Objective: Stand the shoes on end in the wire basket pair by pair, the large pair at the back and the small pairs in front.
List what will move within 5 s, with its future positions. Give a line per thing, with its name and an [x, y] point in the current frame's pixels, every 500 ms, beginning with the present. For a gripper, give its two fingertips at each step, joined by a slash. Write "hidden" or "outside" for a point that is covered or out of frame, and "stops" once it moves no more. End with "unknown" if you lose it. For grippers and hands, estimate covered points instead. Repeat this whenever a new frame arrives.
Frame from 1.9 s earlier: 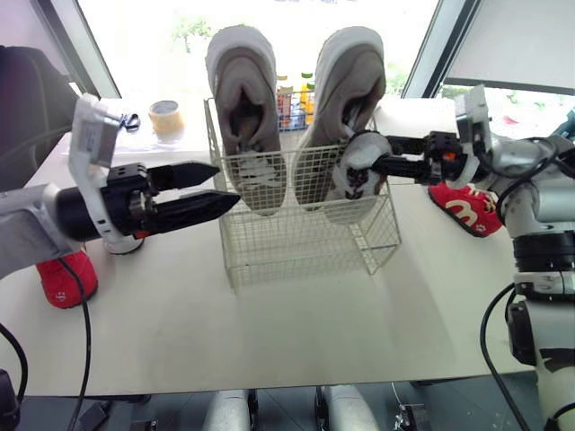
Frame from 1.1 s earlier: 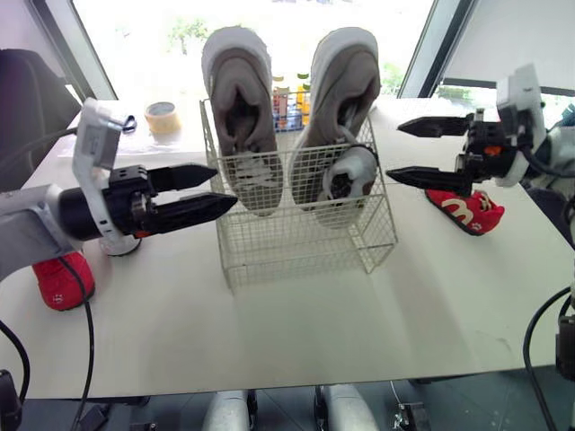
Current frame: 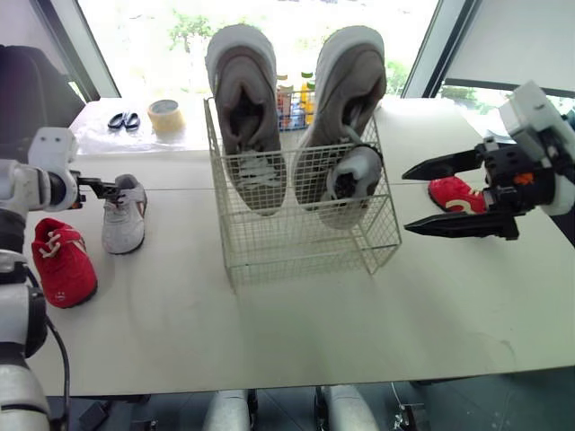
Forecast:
small white shoe: [123, 216] [123, 216] [120, 218] [156, 202] [119, 120] [145, 69] [217, 65] [226, 129] [236, 137] [235, 134] [242, 153]
small red shoe: [64, 265] [64, 265] [64, 265] [64, 265] [68, 262] hidden hidden [70, 260] [75, 259] stops
left gripper: [115, 186]/[121, 191] [120, 207]/[125, 212] [113, 208]/[118, 213] [150, 192]/[155, 196] [107, 108]/[112, 112] [127, 52]/[133, 58] [196, 38]/[203, 45] [208, 122]/[216, 128] [219, 132]/[228, 136] [217, 129]/[227, 134] [216, 148]/[235, 154]
right gripper: [401, 177]/[403, 227] [402, 177]/[402, 226] [390, 187]/[392, 233] [416, 176]/[414, 210] [432, 162]/[425, 193] [431, 150]/[422, 179] [426, 144]/[416, 169] [422, 145]/[413, 171] [416, 145]/[407, 170] [415, 149]/[405, 172] [414, 153]/[404, 176]

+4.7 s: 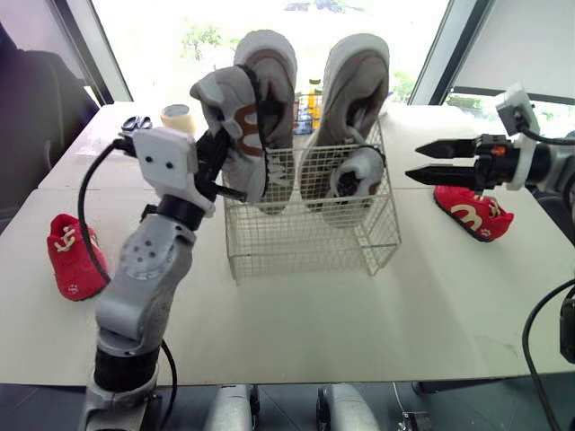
small white shoe: [234, 133] [247, 166] [258, 194] [261, 198] [259, 198] stops
small red shoe: [471, 209] [471, 209] [471, 209] [470, 209] [467, 207] [463, 205] [463, 205] [463, 205] [460, 203] hidden hidden
small red shoe: [75, 259] [75, 259] [75, 259] [75, 259] [73, 260] [65, 265] stops
left gripper: [217, 128]/[226, 133] [216, 162]/[241, 168] [212, 193]/[248, 202] [206, 210]/[238, 228] [249, 206]/[278, 246] [277, 237]/[302, 284] [267, 245]/[292, 288] [259, 249]/[285, 294] [254, 247]/[281, 292] [228, 172]/[258, 202] [187, 49]/[221, 58]
right gripper: [414, 150]/[404, 173] [413, 155]/[403, 178] [411, 164]/[401, 186] [418, 178]/[404, 200] [480, 183]/[450, 199] [523, 225]/[486, 231] [509, 228]/[472, 229] [489, 218]/[461, 226] [482, 207]/[459, 217] [469, 142]/[450, 150] [448, 41]/[433, 43]

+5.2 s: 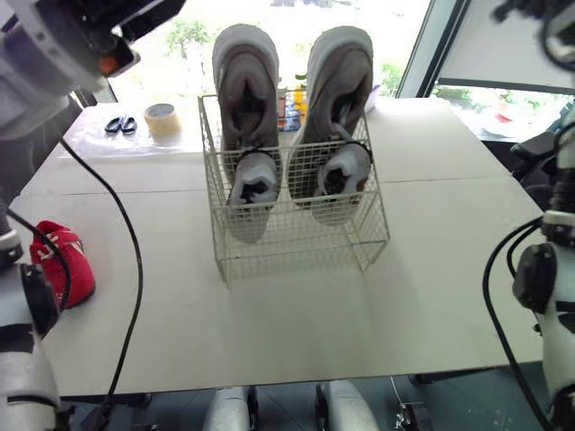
small red shoe: hidden hidden [308, 8] [303, 7] [289, 16] [253, 10] hidden hidden hidden [292, 22] [314, 36]
left gripper: [171, 0]/[207, 0] [153, 0]/[189, 0] [148, 0]/[183, 0] [174, 0]/[206, 0] [207, 0]/[224, 3] [206, 0]/[217, 2] [199, 0]/[213, 0] [214, 2]/[228, 3] [233, 4]/[245, 8] [252, 7]/[261, 13] [277, 50]/[287, 59]
right gripper: [440, 0]/[427, 0] [388, 0]/[375, 15] [346, 0]/[334, 26] [339, 0]/[324, 26] [330, 0]/[314, 40] [395, 0]/[360, 21] [411, 0]/[370, 1] [386, 0]/[353, 0] [377, 0]/[351, 0] [368, 0]/[349, 0] [382, 0]/[359, 0]

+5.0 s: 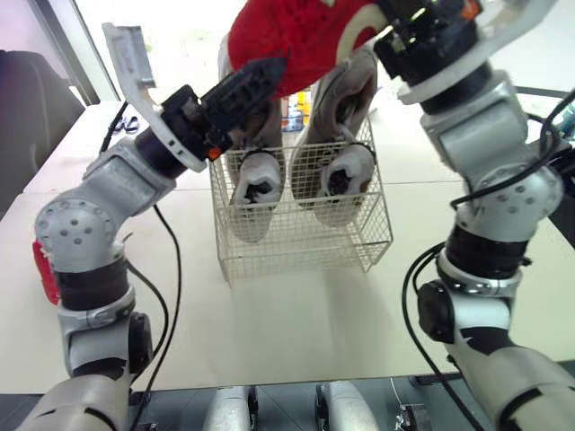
small red shoe: [314, 36] [365, 94] [399, 123] [392, 143] [368, 200] [362, 216] stops
small red shoe: [65, 265] [65, 265] [65, 265] [65, 265] [65, 265] [65, 265] [65, 265] [65, 265] [65, 265] [61, 266] [41, 241]
left gripper: [277, 50]/[287, 59] [236, 135]/[257, 162] [211, 187]/[236, 225] [212, 194]/[235, 232] [216, 202]/[237, 241] [213, 205]/[233, 244] [143, 154]/[176, 173] outside [13, 241]/[24, 249] [41, 252]/[47, 259] [34, 230]/[39, 235]
right gripper: [382, 0]/[359, 0] [396, 48]/[382, 81] [408, 66]/[397, 123] [394, 88]/[384, 141] [359, 159]/[352, 200] [359, 168]/[358, 211] [386, 104]/[391, 156] [365, 116]/[383, 177] [352, 142]/[375, 205] [362, 150]/[383, 211] [370, 146]/[384, 205]

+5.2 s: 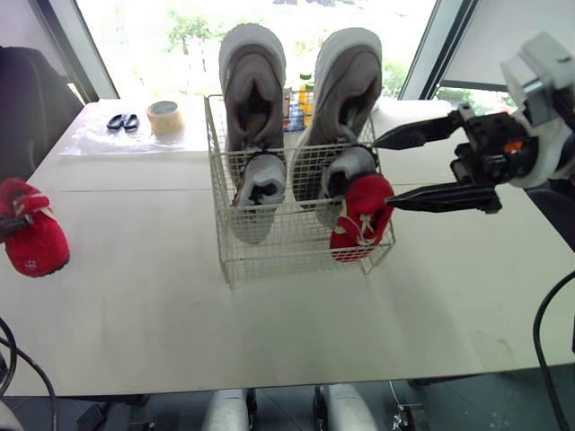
small red shoe: [31, 228] [52, 86] [181, 111] [235, 168] [237, 145] [217, 150] [214, 145] [218, 153] [227, 170] [235, 186] [240, 185]
left gripper: [27, 217]/[32, 222] [31, 83]/[38, 90] [160, 108]/[169, 120] [212, 166]/[221, 177] [210, 141]/[220, 153] [190, 143]/[200, 156] [187, 140]/[197, 153] [192, 150]/[202, 163] [203, 170]/[213, 181] [213, 190]/[223, 199] [219, 189]/[230, 198]
right gripper: [372, 144]/[384, 201] [383, 117]/[391, 165] [394, 100]/[401, 143] [390, 133]/[396, 171] [344, 207]/[372, 273] [302, 229]/[322, 284] [294, 241]/[301, 272] [307, 225]/[309, 249] [333, 190]/[335, 218] [359, 156]/[361, 187] [371, 143]/[374, 176]

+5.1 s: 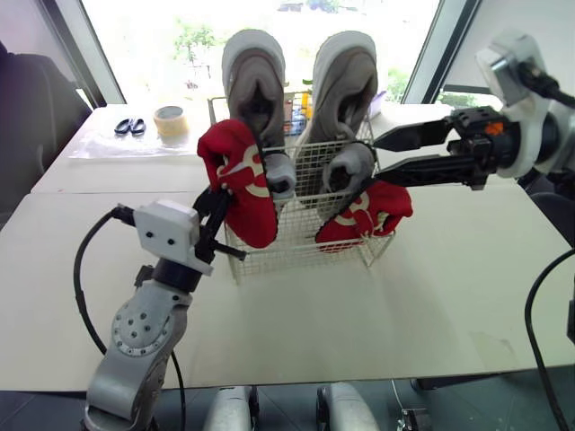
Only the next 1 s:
small red shoe: [240, 182] [256, 191] [249, 213]
left gripper: [220, 186]/[231, 195] [229, 190]/[242, 203] [225, 217]/[234, 225]

